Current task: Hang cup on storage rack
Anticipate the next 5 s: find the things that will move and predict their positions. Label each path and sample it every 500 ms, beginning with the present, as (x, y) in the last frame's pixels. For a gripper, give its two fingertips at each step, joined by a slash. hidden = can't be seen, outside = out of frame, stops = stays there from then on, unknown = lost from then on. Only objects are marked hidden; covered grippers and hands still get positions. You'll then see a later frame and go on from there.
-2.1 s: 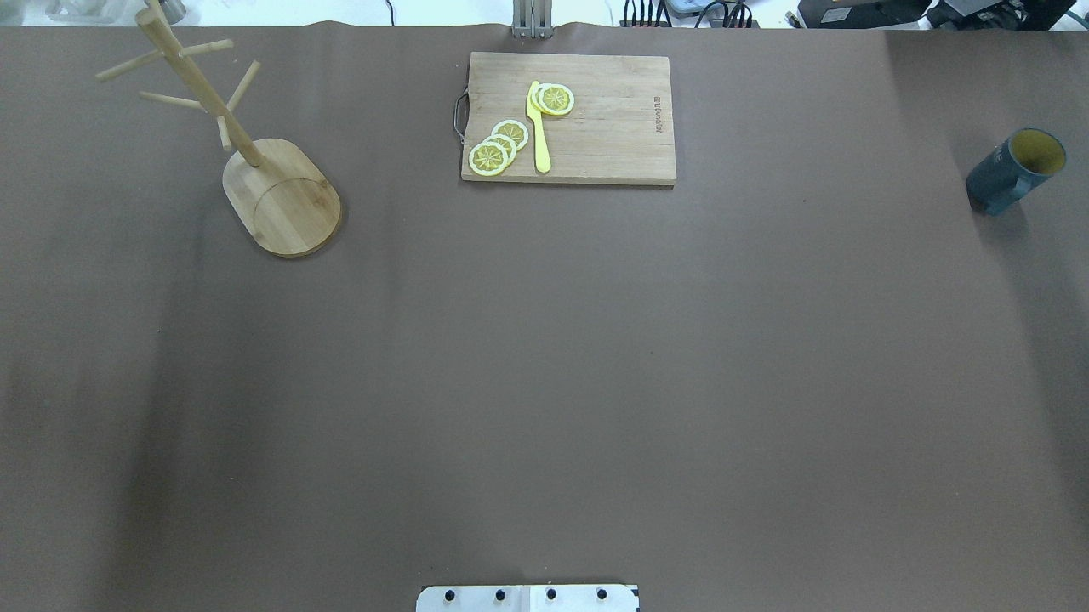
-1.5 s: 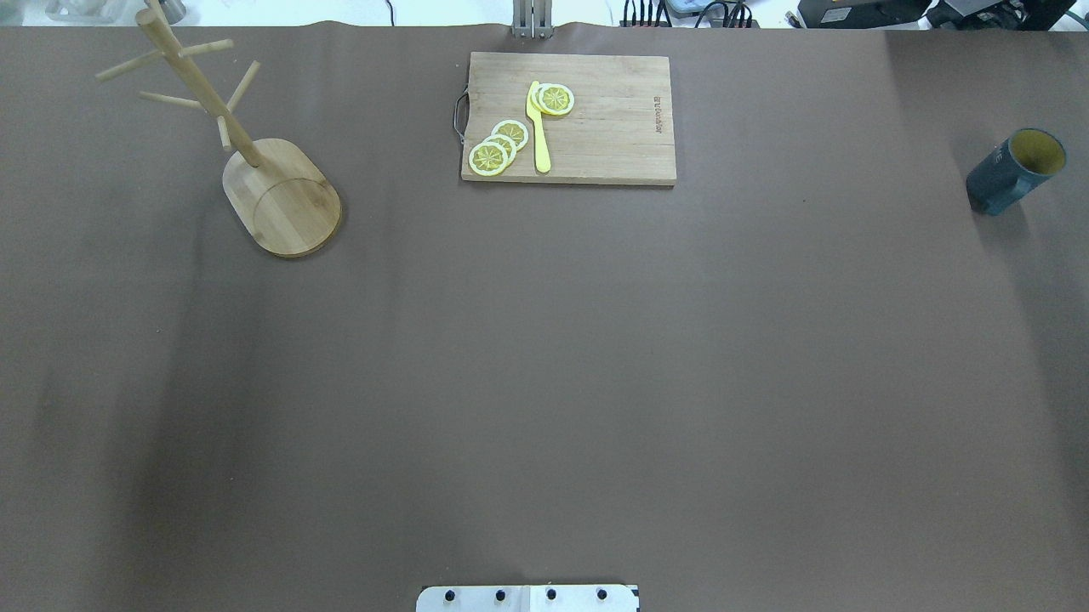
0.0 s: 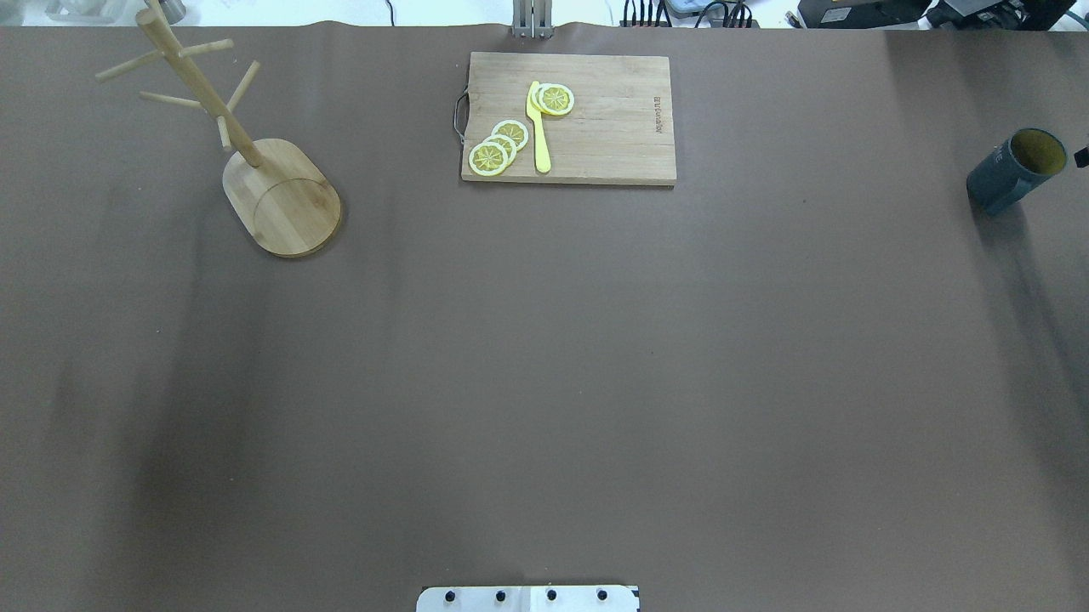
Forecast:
dark blue mug: (1016, 172) (1016, 172) (1016, 172) (1016, 172) (1007, 174) (985, 144) (828, 191) (670, 238) (544, 288) (505, 337) (505, 352)
robot's right gripper: (1078, 163)/outside (1034, 165)/outside (1034, 171)/(1084, 170) (1040, 172)/(1068, 172) (1041, 167)/(1045, 167) (1015, 123)/(1018, 123) (885, 120)/(888, 121) (708, 203)/(711, 204) (564, 305)/(567, 307) (535, 360)/(537, 363) (524, 365)/(540, 382)

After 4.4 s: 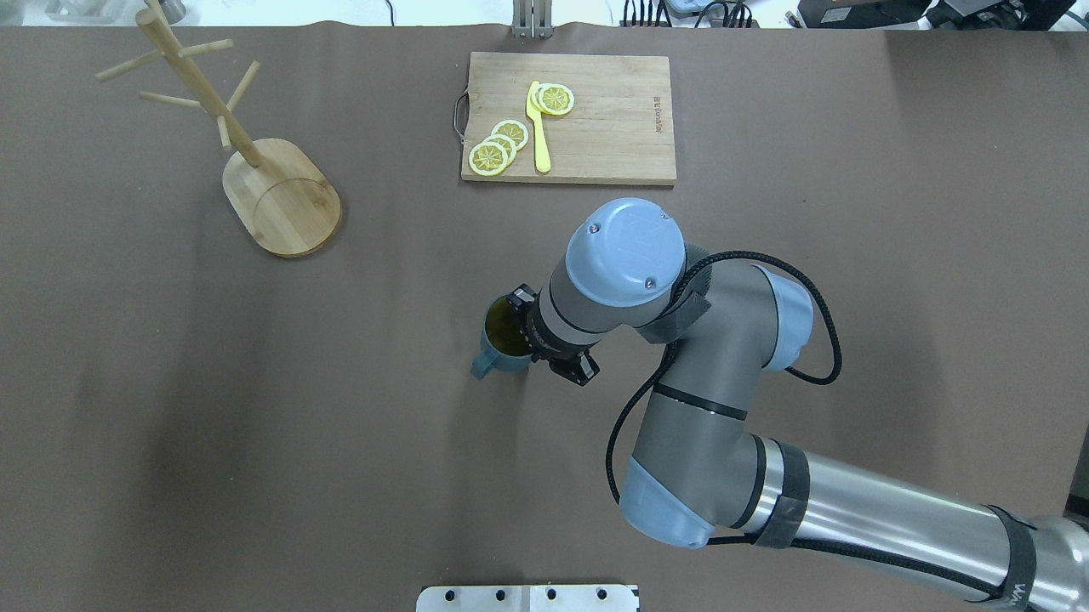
dark blue mug: (505, 335) (505, 350) (505, 364) (505, 364) (505, 364) (505, 364) (505, 364) (505, 364) (505, 364) (507, 364) (514, 361)
robot's left gripper: outside outside outside/(39, 207) (153, 238)/(205, 255) (324, 310)/(378, 338) (392, 387)/(447, 421) (427, 405)/(476, 446) (445, 394)/(492, 438) (450, 372)/(493, 409) (465, 372)/(502, 403) (483, 378)/(505, 396)
robot's right gripper: (536, 353)/(539, 356) (526, 371)/(538, 384) (583, 273)/(630, 320) (757, 187)/(818, 234) (903, 175)/(971, 202) (975, 164)/(1044, 179) (979, 160)/(1049, 174) stops

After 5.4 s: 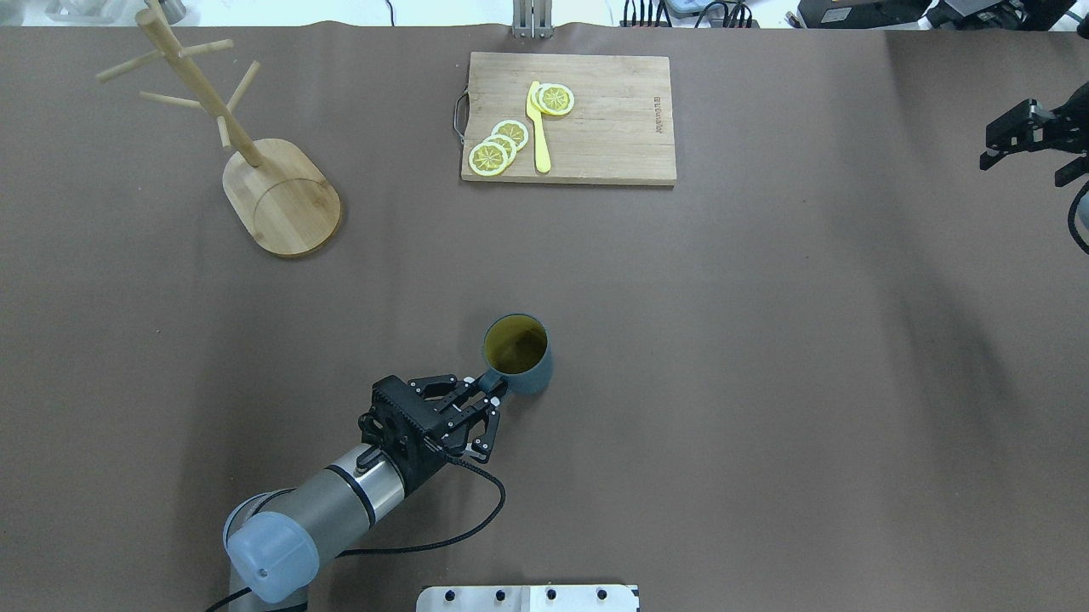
dark blue mug: (517, 355) (493, 283) (409, 143) (325, 27) (282, 21) (262, 28) (247, 29) (234, 34) (227, 43) (229, 55) (230, 58)
robot's left gripper: (490, 379)/(500, 388) (479, 322)/(490, 327) (417, 175)/(422, 169) (307, 55)/(302, 38) (251, 36)/(242, 18) (239, 48)/(229, 30) (221, 42)/(211, 24) (211, 48)/(201, 31) (200, 61)/(191, 43) (202, 77)/(181, 38) (140, 110)/(102, 46)

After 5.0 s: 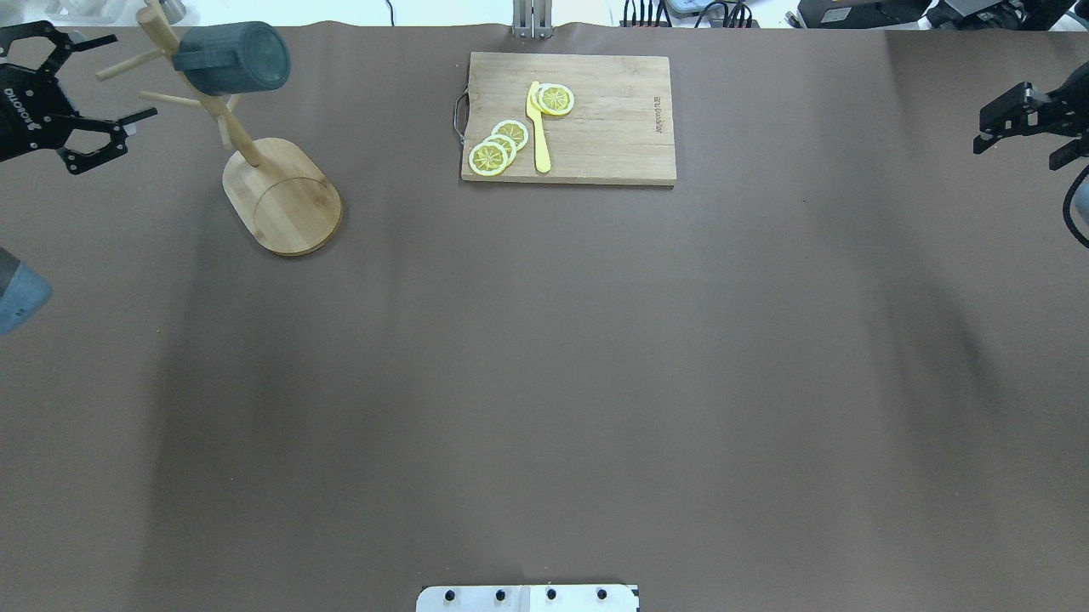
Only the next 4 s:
robot's left gripper: (148, 108)/(111, 44) (41, 142)/outside outside outside outside outside outside outside outside
robot's right gripper: (977, 150)/(1047, 163) (976, 149)/(1047, 162) (977, 147)/(1047, 160) (1022, 131)/outside outside outside outside outside outside

